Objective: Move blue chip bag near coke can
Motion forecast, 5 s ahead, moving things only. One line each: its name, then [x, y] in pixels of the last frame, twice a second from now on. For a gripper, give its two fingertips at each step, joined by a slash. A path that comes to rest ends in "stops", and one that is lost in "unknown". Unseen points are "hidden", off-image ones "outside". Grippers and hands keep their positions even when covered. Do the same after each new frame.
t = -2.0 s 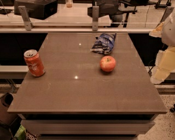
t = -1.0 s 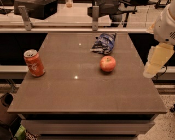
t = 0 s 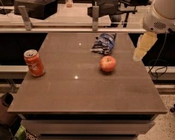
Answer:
robot gripper: [136, 59]/[139, 22] [130, 54]/[134, 20] [124, 52]/[129, 22] [117, 51]/[123, 24] [109, 50]/[116, 26] [108, 50]/[114, 26] [103, 50]/[110, 28] [101, 51]/[107, 32] [100, 52]/[105, 36] [99, 52]/[103, 39] [99, 51]/[102, 42]

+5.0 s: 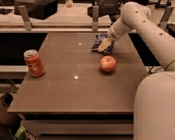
blue chip bag: [103, 44] [103, 44] [103, 44] [103, 44] [103, 44] [103, 44] [103, 44] [103, 42] [103, 40] [103, 37] [103, 34]
robot gripper: [99, 51]/[102, 42] [99, 51]/[102, 42] [99, 51]/[102, 42] [99, 51]/[102, 42] [99, 51]/[102, 42] [99, 51]/[102, 42] [99, 51]/[102, 42] [99, 49]/[102, 40] [99, 46]/[102, 37] [99, 44]/[102, 34] [99, 41]/[101, 32]

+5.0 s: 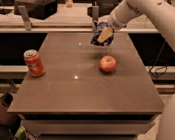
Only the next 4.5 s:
blue chip bag: [103, 34] [98, 37] [92, 43] [86, 49] [79, 53] [72, 58] [66, 61] [66, 60] [66, 59] [66, 59]
robot gripper: [99, 41]/[101, 32] [94, 44]/[97, 34] [88, 50]/[91, 40] [81, 57]/[84, 46] [75, 62]/[78, 50] [68, 66]/[71, 54] [63, 70]/[66, 58] [63, 70]/[66, 57] [62, 69]/[65, 56] [62, 68]/[65, 56]

